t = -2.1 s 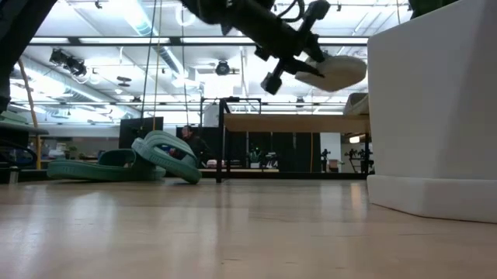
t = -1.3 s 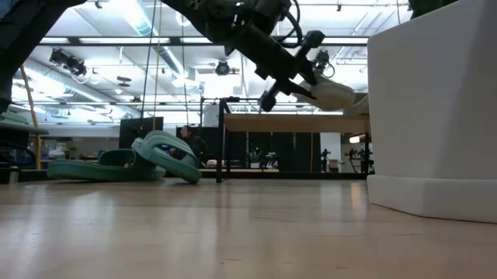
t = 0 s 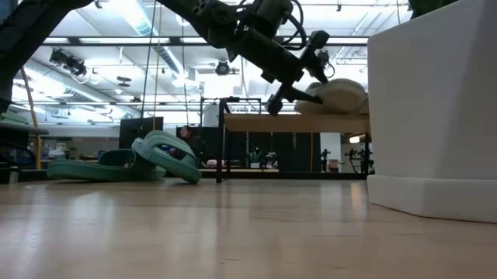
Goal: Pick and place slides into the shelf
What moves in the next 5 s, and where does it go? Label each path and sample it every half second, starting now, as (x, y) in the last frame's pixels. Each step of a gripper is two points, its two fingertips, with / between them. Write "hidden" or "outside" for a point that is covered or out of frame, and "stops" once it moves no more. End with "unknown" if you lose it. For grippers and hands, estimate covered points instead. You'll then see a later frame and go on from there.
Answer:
robot's left gripper: (323, 102)/(332, 89) (329, 105)/(343, 80) (325, 108)/(338, 85) (321, 114)/(335, 91) (276, 75)/(294, 59) (204, 33)/(218, 24) (183, 33)/(197, 27) stops
robot's right gripper: outside outside outside outside (357, 23)/(356, 36) (330, 50)/(328, 56) (327, 81)/(322, 81) (325, 95)/(320, 92) (322, 100)/(321, 99) (325, 96)/(325, 96) (331, 96)/(331, 96)

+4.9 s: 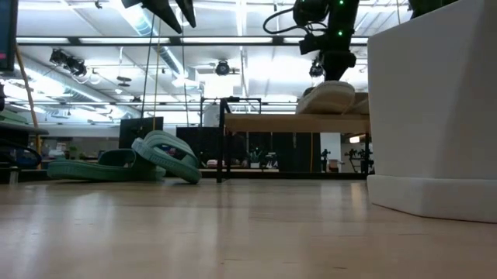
white slide sandal: (326, 98) (333, 98) (338, 100) stops
green slide sandal: (167, 157) (167, 157) (167, 157) (167, 157) (167, 157) (167, 157) (167, 149) (166, 131) (165, 113) (188, 87) (218, 59)
robot's left gripper: (181, 34)/(194, 29) (181, 34)/(194, 29) (181, 34)/(194, 29) (161, 48)/(173, 47) (169, 95)/(182, 93) (164, 113)/(175, 107) (159, 137)/(170, 131) (162, 141)/(167, 138) (161, 109)/(161, 109) (170, 41)/(171, 40) (219, 15)/(219, 14)
robot's right gripper: (329, 96)/(329, 96) (334, 96)/(334, 96) (337, 98)/(336, 95) (317, 58)/(317, 56) outside/(327, 6) outside stops

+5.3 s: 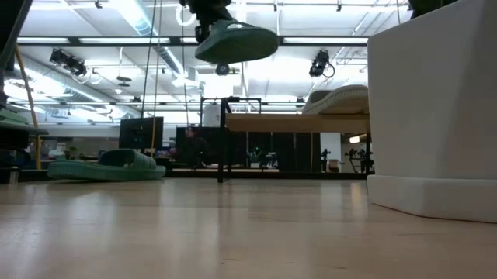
green slide sandal: (236, 43) (259, 18) (262, 50) (261, 64) (260, 74) (259, 81) (259, 81) (259, 87) (258, 93) (257, 95) (256, 97)
robot's left gripper: (230, 22)/(230, 21) outside (248, 30)/(247, 29) (248, 51)/(248, 50) (243, 57)/(243, 56) (244, 65)/(244, 65) (245, 65)/(244, 64) (246, 74)/(245, 73) (243, 77)/(242, 76) (242, 84)/(241, 83) (243, 85)/(243, 84)

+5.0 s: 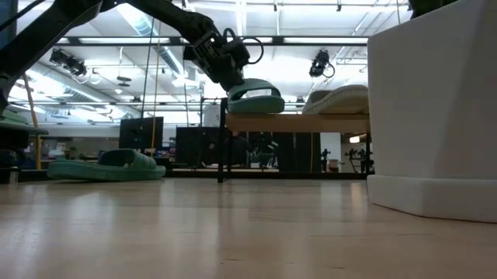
green slide sandal: (256, 97) (258, 92) (262, 84) (264, 88) (262, 96) (257, 101) (256, 102) (257, 102) stops
robot's left gripper: (243, 85)/(243, 84) (244, 82)/(243, 82) (247, 67)/(247, 67) (248, 69)/(248, 69) (250, 91)/(249, 90) (240, 93)/(240, 93) (244, 94)/(244, 92) (243, 95)/(243, 94) (244, 101)/(241, 92) (246, 91)/(245, 83) (256, 76)/(259, 78)

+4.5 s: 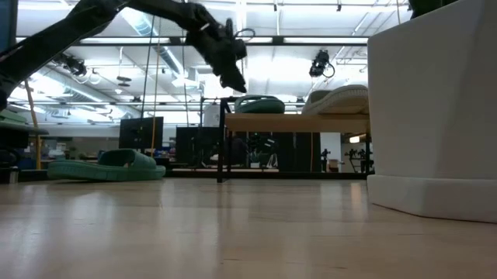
robot's left gripper: (246, 91)/(245, 83) (256, 76)/(259, 78) (261, 67)/(264, 69) (261, 65)/(265, 67) (266, 81)/(269, 85) (261, 99)/(264, 103) (263, 100)/(263, 100) (257, 99)/(257, 99) (268, 72)/(270, 73) (271, 82)/(276, 85) (269, 96)/(273, 102)

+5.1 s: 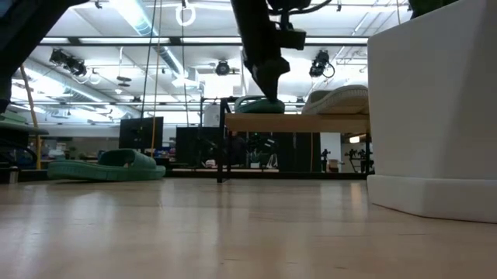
robot's left gripper: (269, 97)/(272, 104) (269, 103)/(270, 104) (263, 93)/(263, 93) (260, 79)/(261, 80) (297, 69)/(298, 69) (294, 86)/(295, 86) (286, 96)/(286, 96) (276, 100)/(276, 101) (271, 96)/(271, 97) (245, 76)/(246, 76) (184, 86)/(184, 86)

